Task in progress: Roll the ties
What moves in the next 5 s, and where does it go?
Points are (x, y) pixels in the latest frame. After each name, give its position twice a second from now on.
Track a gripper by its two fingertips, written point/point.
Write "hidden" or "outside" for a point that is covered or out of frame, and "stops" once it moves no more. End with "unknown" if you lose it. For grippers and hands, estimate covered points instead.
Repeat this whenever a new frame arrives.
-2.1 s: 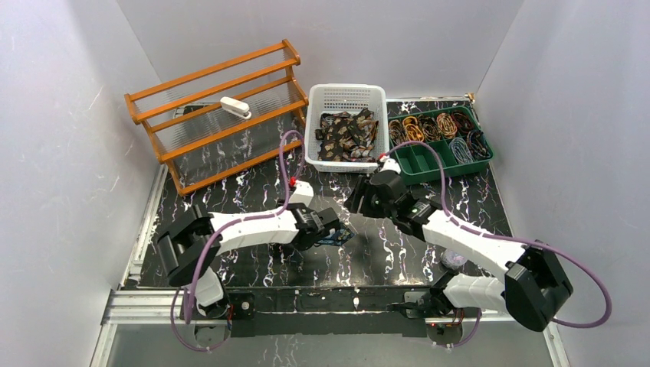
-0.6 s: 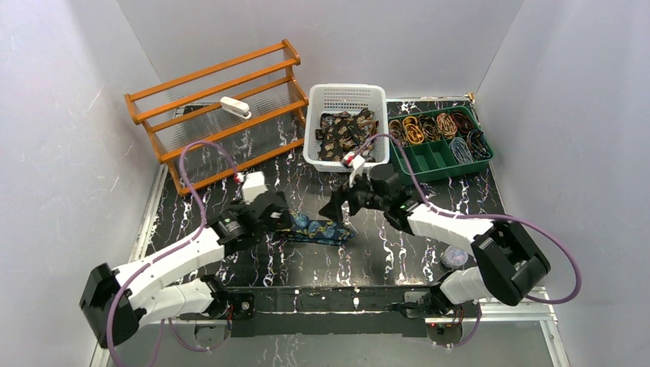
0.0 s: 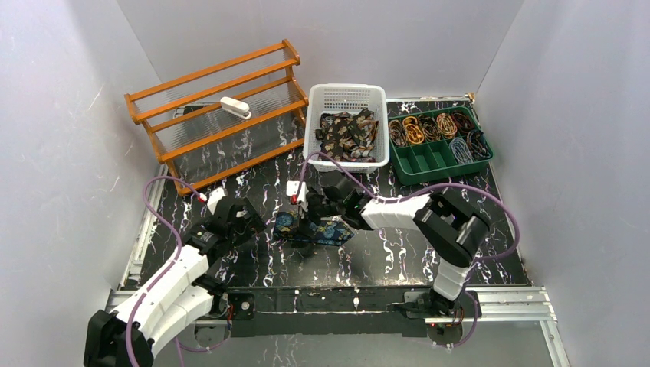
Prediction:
left gripper: (257, 235)/(266, 225) (258, 236)/(267, 227) (258, 238)/(267, 229) (259, 240)/(268, 230) (260, 242)/(270, 231) (263, 244)/(273, 234) (268, 246)/(279, 234) (271, 248)/(282, 237) (273, 249)/(285, 238) stops
right gripper: (301, 215)/(305, 229) (292, 225)/(299, 240) (286, 235)/(296, 249) (294, 237)/(302, 251) (306, 229)/(313, 240) (309, 228)/(320, 237) (308, 232)/(318, 241) (308, 231)/(318, 240) stops

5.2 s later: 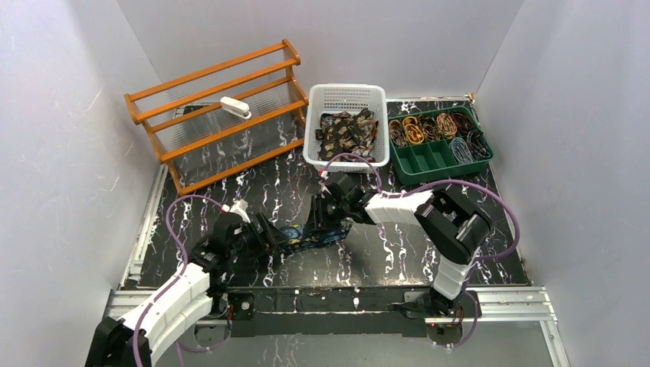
left gripper: (276, 249)/(288, 239) (279, 249)/(292, 238) (280, 250)/(292, 238) (280, 250)/(292, 238) (282, 249)/(292, 237) (283, 248)/(292, 237) (281, 247)/(287, 236) (278, 242)/(282, 231) (285, 237)/(291, 225) (312, 235)/(319, 223) (347, 239)/(354, 227)
right gripper: (308, 228)/(318, 235) (308, 229)/(319, 235) (308, 229)/(319, 235) (308, 229)/(319, 235) (308, 229)/(319, 235) (309, 228)/(321, 233) (315, 226)/(327, 232) (321, 230)/(332, 238) (322, 233)/(332, 241) (331, 230)/(341, 238) (346, 222)/(356, 231)

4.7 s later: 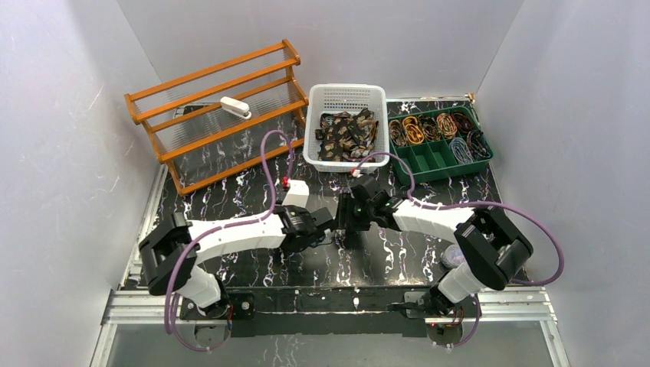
left gripper: (327, 235)/(333, 223) (361, 242)/(367, 230) (349, 237)/(352, 215) (337, 232)/(337, 200) (318, 234)/(321, 207) (296, 237)/(306, 221) (287, 240)/(299, 229) (289, 242)/(304, 231) (292, 243)/(307, 232) (295, 243)/(309, 232) (298, 244)/(310, 232)
right gripper: (337, 227)/(347, 236) (351, 218)/(361, 228) (347, 217)/(360, 225) (342, 215)/(359, 223) (334, 220)/(350, 227) (324, 228)/(339, 232) (319, 231)/(333, 235) stops

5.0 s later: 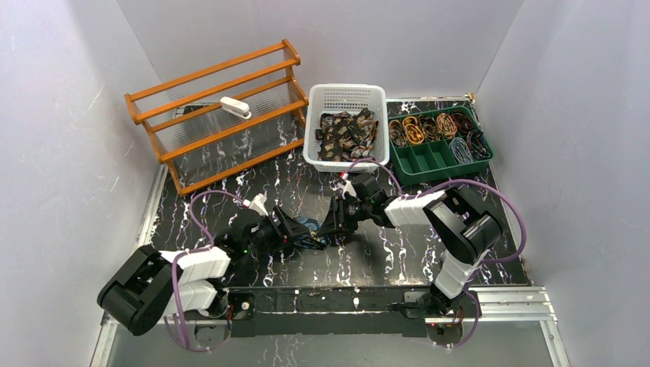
right gripper: (317, 232)/(331, 237) (318, 233)/(332, 238) (318, 234)/(332, 238) (317, 235)/(331, 239) (319, 228)/(333, 232) (322, 219)/(326, 232) (322, 214)/(321, 233) (320, 211)/(321, 232) (318, 208)/(321, 230) (319, 209)/(325, 232) (315, 215)/(323, 239)

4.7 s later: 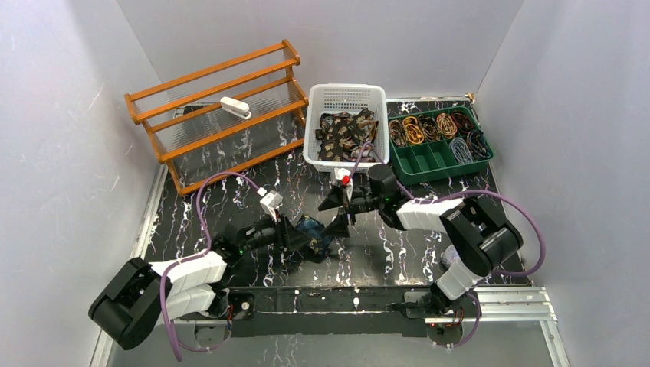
blue patterned tie: (313, 237) (313, 236) (316, 232) (319, 228) (322, 230) (320, 229) (320, 230) (320, 230) (320, 231) (322, 232) (326, 221)
left gripper: (302, 249)/(311, 237) (303, 249)/(312, 237) (305, 246)/(313, 234) (307, 242)/(316, 232) (310, 243)/(319, 233) (309, 243)/(317, 233) (308, 243)/(316, 234) (308, 243)/(316, 234) (306, 244)/(315, 233) (299, 244)/(313, 231) (285, 237)/(299, 220)

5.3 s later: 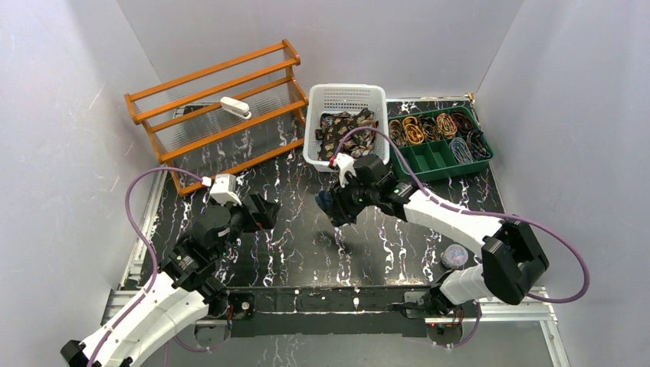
blue patterned tie: (330, 204) (373, 161) hidden hidden hidden hidden hidden hidden (445, 155) stops
left gripper: (270, 227)/(279, 207) (266, 232)/(273, 211) (268, 234)/(275, 212) (269, 235)/(277, 214) (271, 236)/(279, 215) (272, 237)/(280, 215) (273, 237)/(281, 216) (274, 237)/(282, 216) stops
right gripper: (326, 196)/(334, 220) (367, 154)/(375, 176) (400, 152)/(410, 166) (430, 150)/(441, 158) (437, 153)/(447, 160) (438, 154)/(448, 161) (439, 155)/(449, 161) (438, 156)/(449, 161) (437, 154)/(450, 160) (435, 154)/(450, 159) (431, 150)/(448, 156)

